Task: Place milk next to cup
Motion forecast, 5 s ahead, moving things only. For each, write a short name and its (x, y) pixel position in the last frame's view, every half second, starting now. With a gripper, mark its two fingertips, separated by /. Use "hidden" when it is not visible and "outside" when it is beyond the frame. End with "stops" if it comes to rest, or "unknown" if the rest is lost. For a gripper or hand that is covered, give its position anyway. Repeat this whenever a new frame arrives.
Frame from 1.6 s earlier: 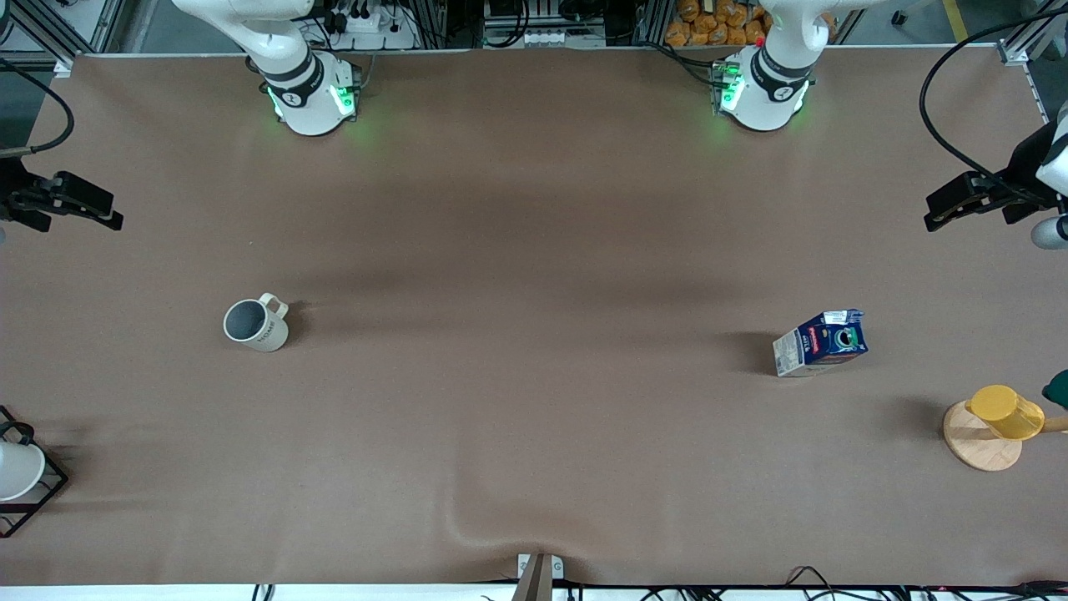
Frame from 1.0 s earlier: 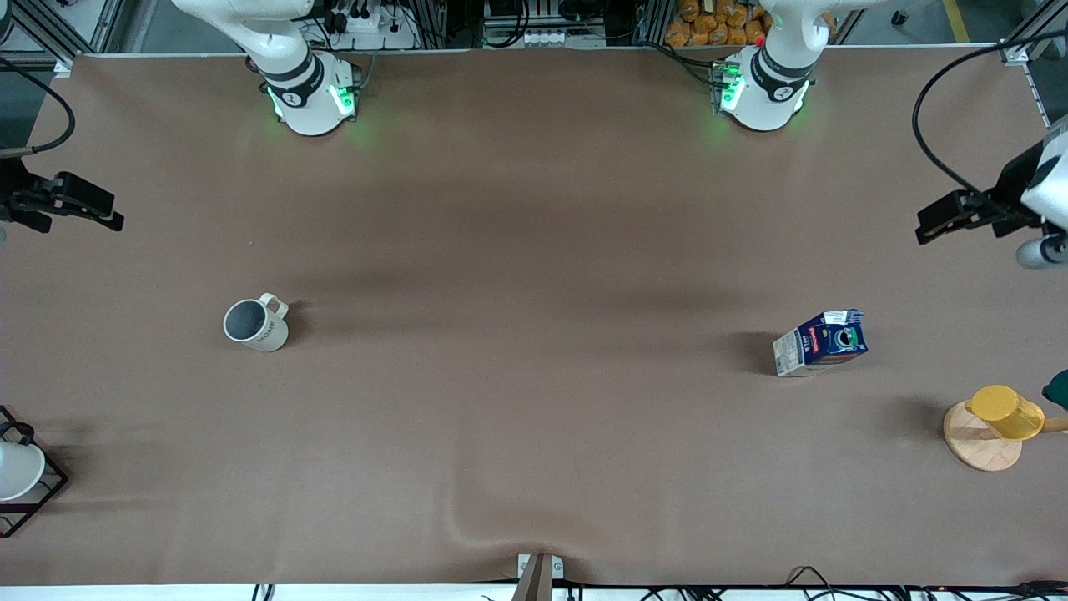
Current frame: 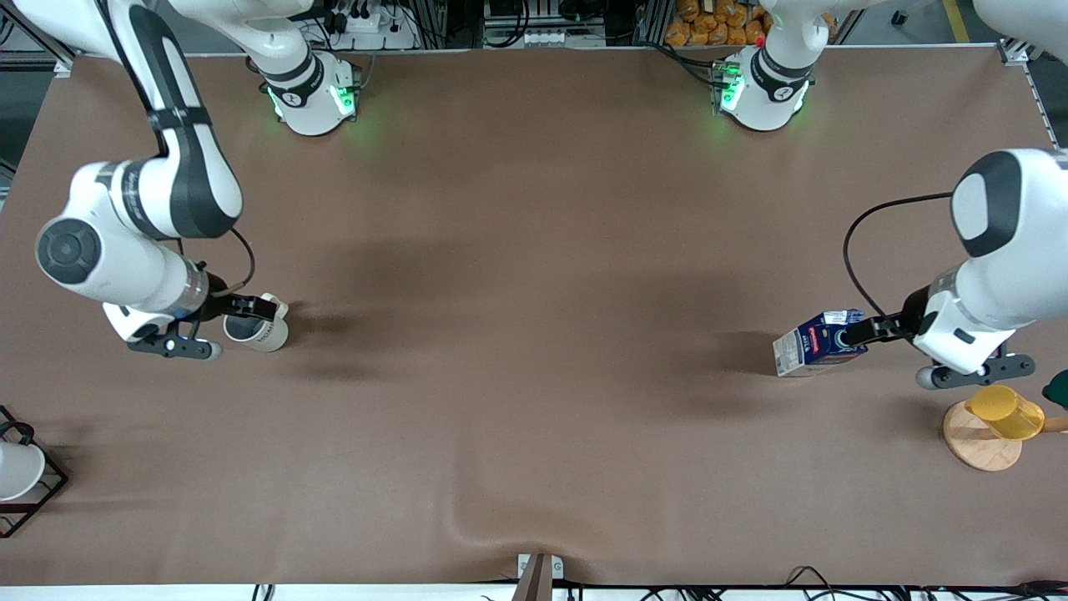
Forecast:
grey mug: (255, 322) (255, 322) (255, 322) (271, 321) (357, 318) (485, 324) (505, 329) (506, 333) (499, 334) stops
blue and white milk carton: (819, 342) (819, 342) (819, 342) (819, 342) (819, 343) (818, 347) (813, 355) (793, 348) (764, 340) (727, 328) (625, 282)
robot's left gripper: (852, 343)/(906, 334) (826, 345)/(878, 337) (817, 343)/(867, 335) (817, 343)/(857, 337) (821, 344)/(851, 339) (823, 346)/(850, 342) (821, 352)/(848, 349) (797, 342)/(825, 341) (773, 334)/(802, 333) (732, 321)/(760, 318) (610, 259)/(638, 255)
robot's right gripper: (220, 310)/(268, 316) (233, 317)/(279, 325) (244, 322)/(266, 327) (265, 320)/(267, 320) (374, 312)/(376, 313) (496, 315)/(498, 316) (518, 324)/(519, 325) (519, 330)/(521, 330) (507, 330)/(510, 331) (444, 320)/(478, 337) (277, 282)/(336, 299)

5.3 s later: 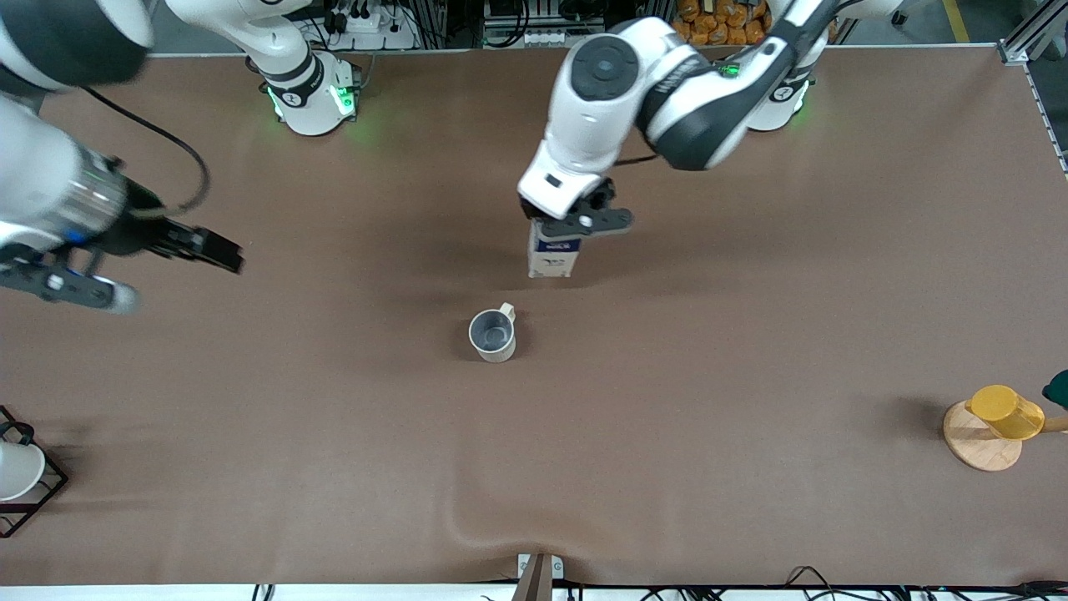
blue and white milk carton: (554, 245) (514, 245) (505, 258) (501, 266) stops
robot's left gripper: (543, 221)/(570, 218) (495, 220)/(520, 216) (486, 235)/(510, 231) (482, 244)/(507, 242) (485, 255)/(510, 253) (476, 260)/(514, 257) (469, 247)/(521, 242) (606, 258)/(668, 243) (774, 275)/(841, 258) (855, 268)/(924, 254) (879, 229)/(948, 217)
robot's right gripper: (174, 250)/(237, 264) (42, 186)/(115, 187) (56, 195)/(125, 195) (43, 203)/(112, 204) (38, 214)/(108, 215) (35, 215)/(105, 215) (22, 214)/(93, 215) (27, 215)/(96, 215) stops

